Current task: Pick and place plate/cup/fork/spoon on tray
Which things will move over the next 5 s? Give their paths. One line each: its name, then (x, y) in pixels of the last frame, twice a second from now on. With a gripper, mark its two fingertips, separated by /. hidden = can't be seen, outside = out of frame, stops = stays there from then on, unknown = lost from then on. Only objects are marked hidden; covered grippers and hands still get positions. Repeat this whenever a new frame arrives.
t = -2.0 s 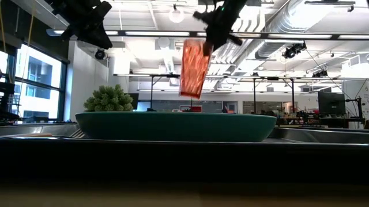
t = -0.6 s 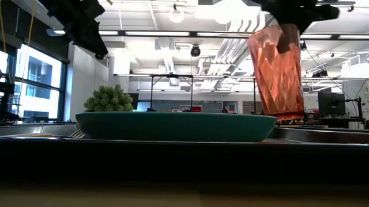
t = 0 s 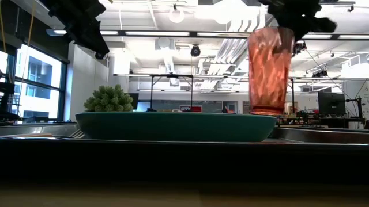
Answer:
translucent orange cup: (270, 71) (268, 86) (265, 94) stops
robot's left gripper: (107, 54)/(109, 52) (107, 54)/(109, 52) (107, 54)/(109, 52) (107, 54)/(109, 52) (107, 54)/(109, 52) (107, 54)/(109, 52) (107, 54)/(109, 52) (107, 54)/(109, 52) (109, 53)/(112, 49) (115, 59)/(118, 55) (119, 83)/(122, 80)
robot's right gripper: (279, 55)/(279, 55) (274, 66)/(274, 66) (273, 73)/(273, 73) (272, 73)/(274, 74) (266, 66)/(270, 68) (267, 64)/(271, 66) (269, 64)/(273, 66) (269, 55)/(273, 57) (257, 36)/(261, 38) stops

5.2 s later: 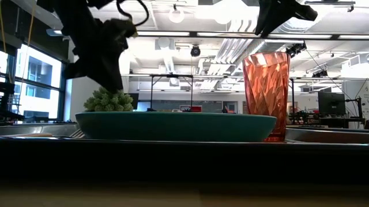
teal plate: (176, 126) (176, 126) (176, 126) (177, 126) (180, 126) (183, 126) (185, 126) (186, 126) (186, 126) (188, 126) (190, 126)
robot's left gripper: (118, 94)/(121, 91) (114, 113)/(118, 111) (117, 124)/(121, 122) (121, 122)/(126, 120) (123, 121)/(127, 119) (127, 119)/(132, 117) (126, 120)/(130, 118) (125, 120)/(130, 117) (125, 119)/(129, 117) (120, 131)/(124, 129) (123, 132)/(128, 130)

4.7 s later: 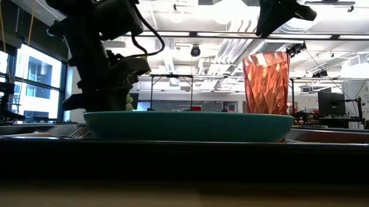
robot's left gripper: (121, 133)/(125, 131) (123, 132)/(127, 130) (126, 110)/(130, 107) (131, 72)/(133, 68) (131, 52)/(133, 48) stops
robot's right gripper: (257, 37)/(261, 39) (258, 37)/(262, 39) (259, 35)/(263, 37) (282, 9)/(287, 14) outside outside outside outside outside outside outside

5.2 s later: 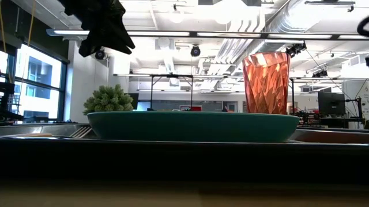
metal spoon: hidden hidden hidden hidden hidden hidden hidden hidden (211, 37) (210, 61) (204, 95)
robot's right gripper: outside outside outside outside outside (320, 13)/(322, 13) outside outside (203, 21)/(203, 22) (209, 64)/(210, 65) (206, 101)/(208, 101)

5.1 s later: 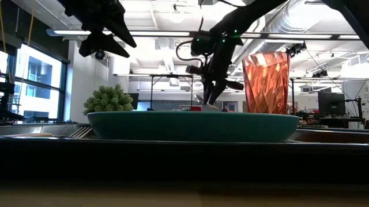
robot's left gripper: (130, 56)/(136, 47) (130, 56)/(136, 47) (130, 56)/(136, 47) (130, 56)/(135, 47) (130, 56)/(135, 47) (130, 56)/(136, 47) (138, 48)/(143, 39) (149, 41)/(154, 32) (169, 43)/(174, 37) (182, 71)/(190, 66) (191, 101)/(199, 96)
robot's right gripper: (206, 105)/(207, 105) (203, 122)/(205, 122) (203, 126)/(205, 127) (204, 129)/(206, 129) (202, 129)/(208, 130) (198, 118)/(204, 119) (179, 54)/(183, 56) (201, 4)/(205, 7) outside outside outside

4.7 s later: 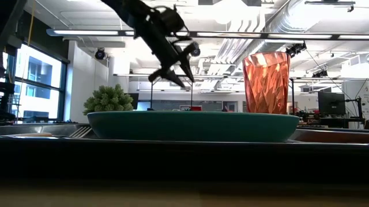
robot's left gripper: (186, 87)/(194, 81) (194, 102)/(202, 96) (200, 80)/(207, 75) (198, 86)/(206, 82) (202, 109)/(210, 105) (203, 123)/(210, 120) (200, 124)/(209, 121) (200, 124)/(209, 120) (200, 125)/(209, 121) (207, 115)/(216, 110) (193, 111)/(203, 107)

